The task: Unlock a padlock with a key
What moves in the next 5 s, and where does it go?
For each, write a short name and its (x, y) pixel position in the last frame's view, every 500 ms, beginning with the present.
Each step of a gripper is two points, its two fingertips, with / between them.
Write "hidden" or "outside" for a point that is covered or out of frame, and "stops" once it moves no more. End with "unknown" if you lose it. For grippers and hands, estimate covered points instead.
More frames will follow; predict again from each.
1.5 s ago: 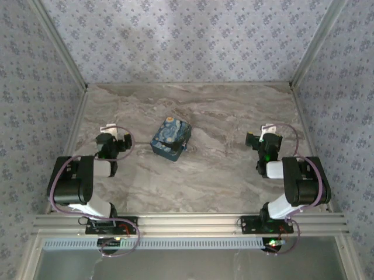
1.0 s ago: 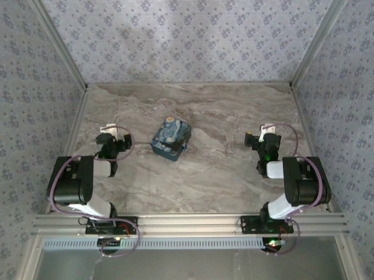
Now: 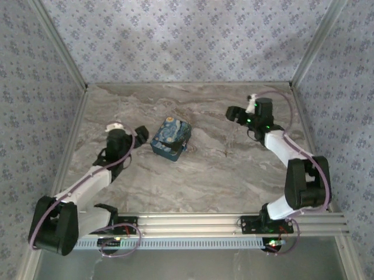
blue Starry Night tin box: (171, 138) (175, 138) (178, 139) (182, 137) (182, 132) stops
robot's left gripper: (125, 135)/(141, 127) (150, 146)/(167, 141) (154, 139)/(170, 133) (162, 125)/(176, 119) (161, 120)/(176, 114) (153, 123)/(170, 118) (162, 136)/(179, 132) (160, 140)/(177, 135) (160, 140)/(177, 136) (159, 142)/(176, 137) (159, 144)/(175, 139)
robot's right gripper: (228, 110)/(241, 113) (189, 113)/(200, 115) (181, 122)/(189, 122) (191, 132)/(199, 134) (193, 127)/(203, 128) (218, 132)/(229, 134) (220, 148)/(227, 151) (221, 151)/(228, 154) (223, 147)/(229, 150) stops

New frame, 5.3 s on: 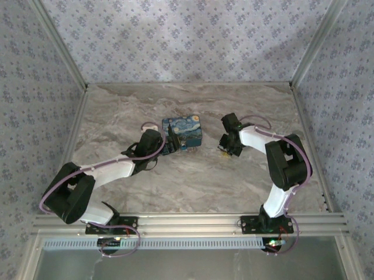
small silver keys on a ring: (226, 153) (225, 153) (225, 154) hidden hidden (208, 122) stops
robot's left gripper: (159, 144)/(175, 139) (159, 145)/(175, 139) (159, 144)/(175, 139) (158, 142)/(174, 136) (174, 127)/(188, 124) (200, 117)/(206, 118) (209, 120)/(211, 121) (209, 121)/(211, 122) (209, 122)/(211, 123) (207, 119)/(211, 123) (210, 120)/(212, 123)
robot's right gripper: (224, 150)/(225, 151) (221, 150)/(224, 152) (221, 151)/(222, 151) (222, 142)/(223, 142) (219, 128)/(220, 128) (209, 120)/(209, 120) (209, 118)/(209, 118) (211, 117)/(211, 117) stops

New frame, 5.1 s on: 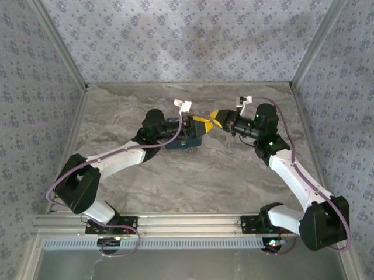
small silver keys on a ring: (210, 121) (210, 120) (210, 120) (211, 121) (212, 124) (208, 131) (205, 136) (204, 138) (203, 139) (204, 138) (208, 129)
robot's left gripper: (209, 120)/(212, 123) (210, 121)/(212, 122) (210, 123)/(211, 123) (209, 124)/(209, 124) (209, 125)/(209, 125) (208, 136)/(208, 136) (205, 144)/(205, 144) (204, 145)/(204, 145) (204, 144)/(204, 144) (203, 142)/(203, 142) (192, 130)/(196, 132)
robot's right gripper: (211, 114)/(211, 115) (211, 114)/(211, 114) (212, 114)/(212, 114) (212, 116)/(212, 116) (219, 119)/(222, 122) (209, 128)/(213, 128) (210, 129)/(213, 128) (203, 136)/(206, 133) (203, 137)/(205, 136) (204, 136)/(204, 136) (209, 126)/(209, 126)

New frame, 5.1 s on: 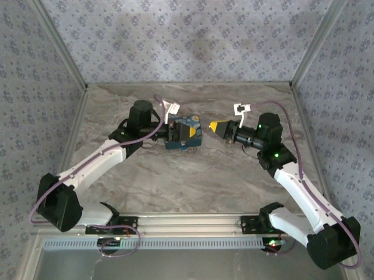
small silver keys on a ring: (209, 127) (208, 118) (210, 114) (211, 113) (212, 113) (213, 113) (215, 116) (213, 122) (208, 135) (206, 139) (205, 136)
robot's left gripper: (191, 128)/(195, 129) (203, 116)/(206, 116) (208, 111)/(209, 112) (209, 111)/(211, 111) (210, 113)/(212, 113) (211, 114)/(212, 114) (214, 118)/(214, 118) (211, 123)/(211, 123) (205, 137)/(205, 137) stops
robot's right gripper: (211, 124)/(211, 124) (210, 114)/(211, 114) (211, 113)/(211, 113) (212, 111)/(212, 111) (215, 111)/(215, 111) (216, 110)/(216, 110) (217, 113)/(217, 113) (230, 120)/(234, 120) (217, 128)/(220, 127) (207, 134)/(210, 132) (207, 138)/(208, 137)

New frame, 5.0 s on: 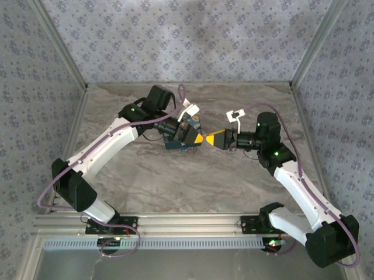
small blue padlock: (184, 148) (184, 148) (184, 148) (184, 148) (184, 148) hidden (184, 148) hidden hidden hidden (191, 140)
small silver keys on a ring: (205, 136) (204, 137) (204, 138) (204, 138) (203, 134) (206, 118) hidden hidden hidden hidden hidden
robot's left gripper: (202, 139)/(202, 139) (202, 139)/(202, 139) (202, 139)/(202, 139) (201, 139)/(201, 139) (193, 132)/(197, 134) (174, 149)/(186, 149) (177, 150)/(192, 152) (180, 148)/(196, 151) (184, 144)/(199, 148) (189, 142)/(201, 145) (190, 139)/(199, 141)
robot's right gripper: (207, 138)/(208, 137) (206, 138)/(208, 135) (206, 136)/(206, 136) (206, 138)/(206, 138) (208, 135)/(208, 135) (207, 117)/(208, 117) (199, 98)/(199, 98) (195, 98)/(195, 98) (194, 102)/(194, 102) stops

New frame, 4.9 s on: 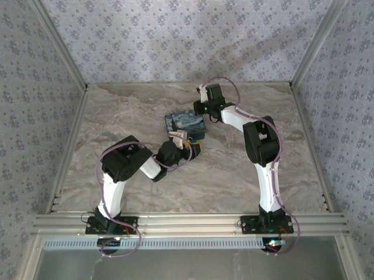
blue Starry Night tin box: (185, 127) (185, 127) (186, 128) (186, 127) (187, 126) (189, 127) (192, 128) (193, 127) stops
small silver keys on a ring: hidden hidden hidden hidden hidden hidden hidden (216, 138) (211, 141) (206, 144) (200, 142)
robot's left gripper: (190, 140)/(199, 141) (190, 139)/(198, 140) (191, 141)/(193, 141) (189, 139)/(194, 139) (191, 138)/(193, 138) (191, 138)/(192, 138) (192, 142)/(192, 141) (193, 139)/(194, 139) (194, 137)/(195, 137) stops
robot's right gripper: (194, 105)/(195, 105) (195, 105)/(196, 105) (196, 106)/(196, 106) (196, 107)/(196, 107) (196, 107)/(196, 107) (199, 108)/(199, 108) (215, 104)/(215, 104) (218, 128)/(218, 128) (215, 143)/(215, 143) (208, 145)/(208, 146) (201, 144)/(202, 144)

